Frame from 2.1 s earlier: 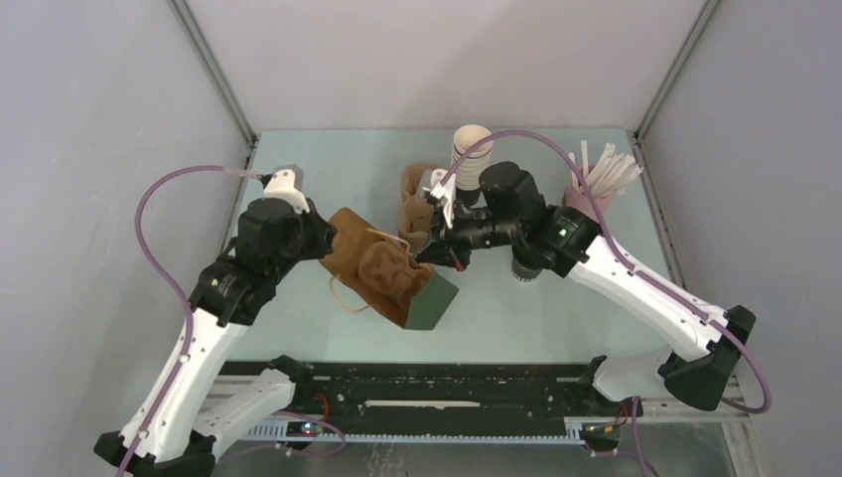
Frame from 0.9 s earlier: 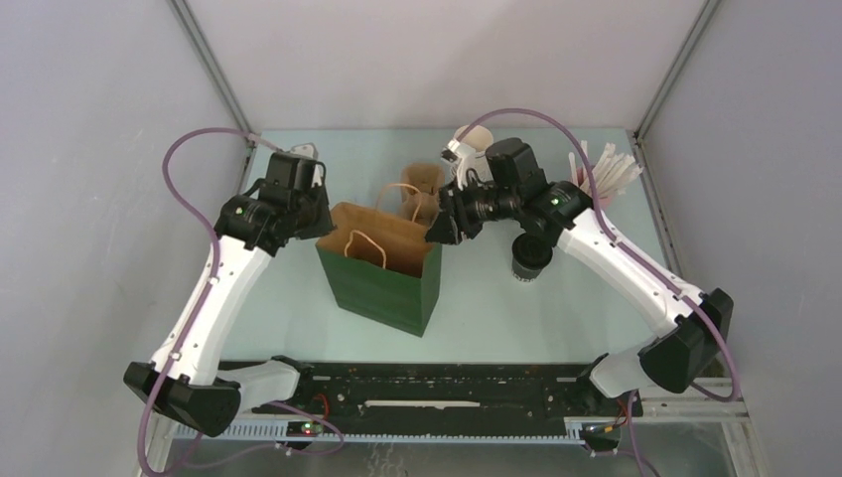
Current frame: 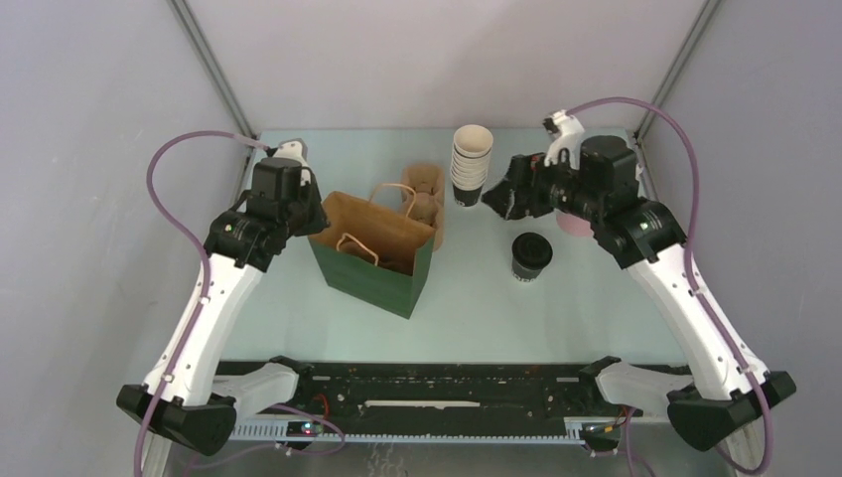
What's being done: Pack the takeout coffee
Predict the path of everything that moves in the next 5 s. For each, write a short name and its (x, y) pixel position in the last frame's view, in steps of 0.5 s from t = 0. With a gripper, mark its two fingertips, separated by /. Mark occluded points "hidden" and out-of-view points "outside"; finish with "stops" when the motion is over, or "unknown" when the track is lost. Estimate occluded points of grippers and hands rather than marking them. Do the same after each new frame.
robot's right gripper: (482, 197)/(514, 188) (520, 200)/(555, 203) (524, 211)/(560, 216) (521, 225)/(559, 228) (515, 242)/(553, 241) (514, 246)/(551, 244) (516, 248)/(553, 245) (514, 251)/(551, 247) (515, 251)/(552, 247) (519, 254)/(556, 250) (515, 258)/(552, 252)

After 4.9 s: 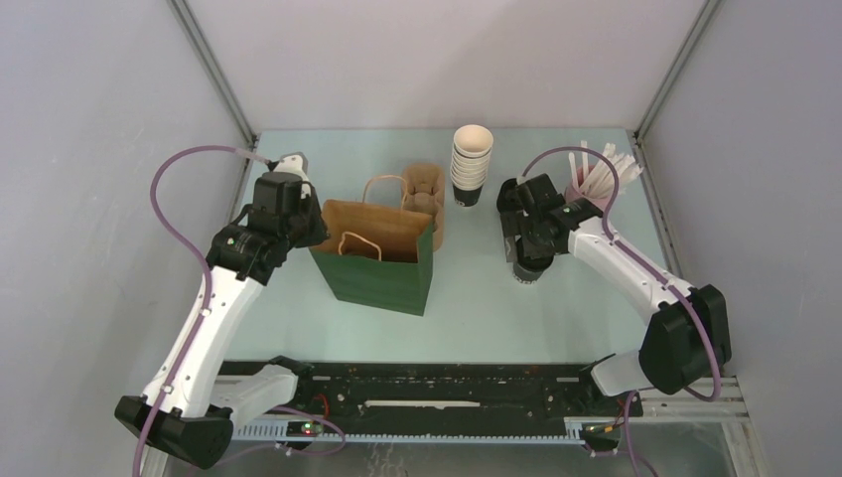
green paper bag: (374, 256) (375, 256) (376, 257) (376, 257) (376, 257) (376, 257) (376, 257) (376, 257) (376, 257) (378, 257) (402, 261)
robot's left gripper: (324, 226)/(324, 226) (326, 226)/(326, 226) (326, 226)/(326, 226) (326, 226)/(326, 226) (326, 226)/(326, 226) (326, 226)/(326, 226) (326, 227)/(326, 227) (327, 227)/(327, 227) (328, 227)/(328, 227) (330, 228)/(330, 228) (353, 231)/(353, 231)

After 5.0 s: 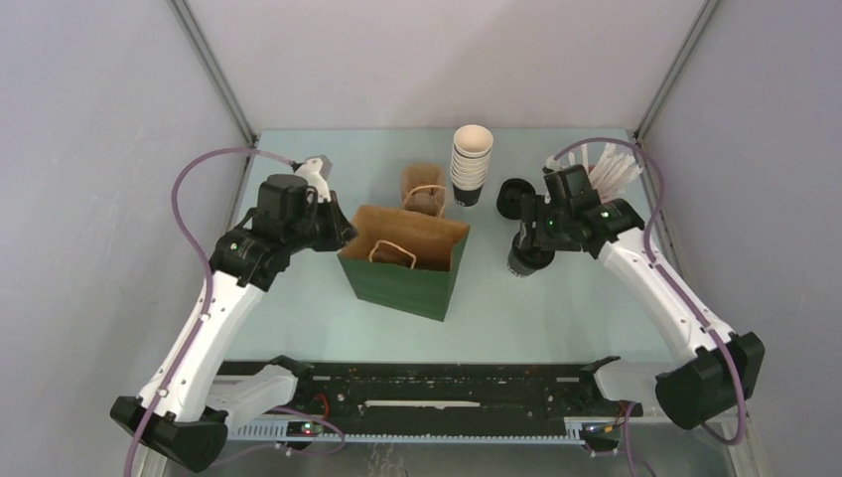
green paper bag: (404, 261) (425, 262) (418, 265) (406, 269) (403, 269) (401, 270) (398, 272) (395, 274) (396, 283) stops
black lidded coffee cup: (530, 253) (531, 212) (461, 226) (421, 258) (414, 275) (413, 282) hidden hidden hidden hidden hidden
brown pulp cup carrier: (404, 278) (425, 274) (420, 274) (407, 271) (403, 270) (403, 270) hidden hidden hidden hidden hidden
robot's left gripper: (356, 231)/(356, 231) (381, 226)/(381, 226) (379, 228)/(379, 228) (366, 231)/(366, 231) (366, 230)/(366, 230) (363, 232)/(363, 232) (363, 237)/(363, 237) (356, 251)/(356, 251) (350, 274)/(350, 274) (364, 287)/(364, 287) (360, 287)/(360, 287)
robot's right gripper: (520, 243)/(551, 244) (532, 208)/(563, 205) (491, 217)/(514, 198) (424, 270)/(445, 239) (405, 284)/(424, 250) (405, 290)/(420, 257) (408, 292)/(423, 261) (403, 289)/(420, 259) (399, 302)/(416, 273) (400, 296)/(422, 269) (374, 292)/(395, 265)

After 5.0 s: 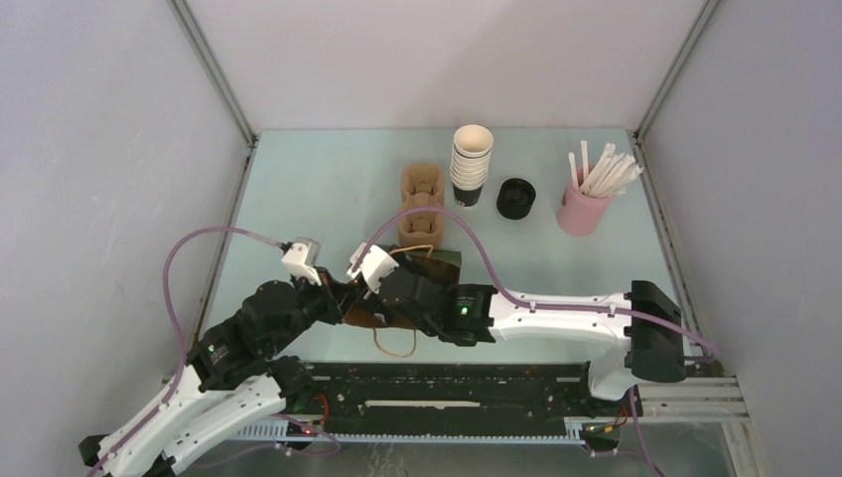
green paper bag: (401, 287) (401, 287) (401, 287) (397, 280) (393, 263) (394, 243) (408, 244) (424, 252) (426, 253) stops
robot's left gripper: (360, 287)/(360, 287) (357, 285)/(357, 285) (358, 285)/(358, 285) (351, 278)/(354, 278) (308, 272)/(342, 271) (284, 260)/(321, 257) (289, 256)/(327, 250) (305, 251)/(337, 238) (314, 248)/(344, 236) (320, 247)/(350, 234) (336, 240)/(365, 229)
robot's right gripper: (374, 291)/(395, 265) (379, 289)/(399, 263) (380, 287)/(400, 262) (381, 286)/(400, 260) (379, 275)/(398, 251) (385, 258)/(405, 235) (395, 261)/(415, 238) (405, 265)/(427, 241) (407, 262)/(430, 238) (412, 262)/(438, 236) (414, 255)/(442, 229)

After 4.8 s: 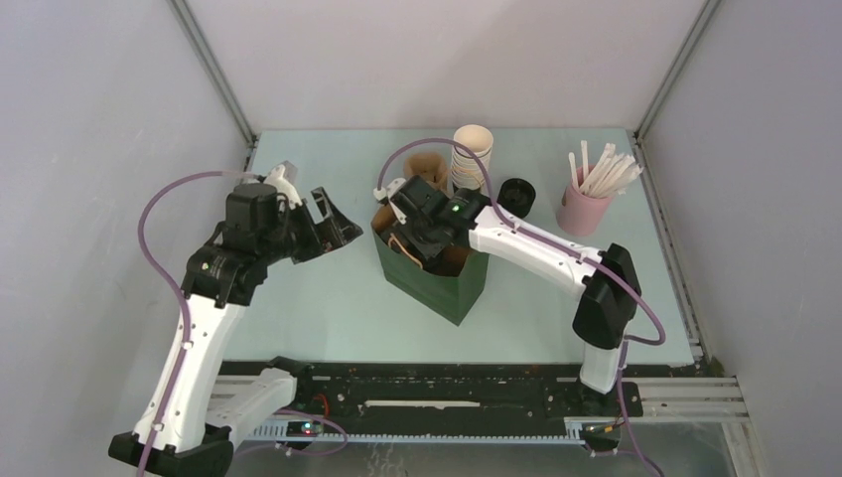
robot's left gripper: (329, 241)/(359, 229) (342, 241)/(368, 230) (349, 240)/(374, 227) (359, 226)/(380, 211) (364, 233)/(380, 220) (373, 235)/(380, 231) (376, 220)/(378, 219) (372, 221)/(379, 219) (367, 233)/(371, 231) (363, 236)/(366, 235) (363, 239)/(365, 238)
robot's right gripper: (414, 260)/(440, 233) (412, 249)/(442, 224) (413, 240)/(444, 215) (417, 214)/(449, 192) (458, 214)/(486, 192) (458, 227)/(472, 215) (439, 258)/(439, 258) (438, 259)/(445, 251) (443, 227)/(464, 207) (398, 201)/(409, 189) (397, 228)/(397, 228)

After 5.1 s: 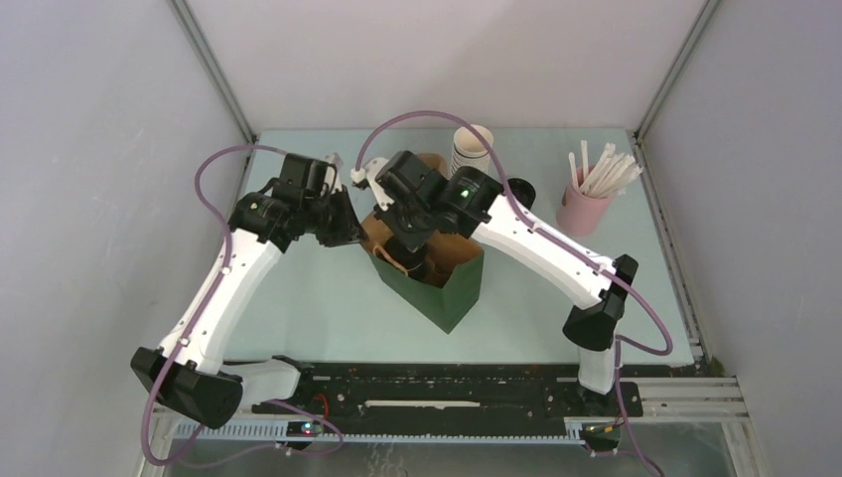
robot's right gripper: (403, 239)/(403, 239) (398, 232)/(402, 228) (391, 220)/(400, 209) (385, 232)/(389, 226) (376, 230)/(385, 219) (382, 237)/(384, 234) (394, 250)/(399, 244) (389, 254)/(405, 236) (401, 260)/(411, 248) (388, 265)/(409, 239) (390, 268)/(414, 239)

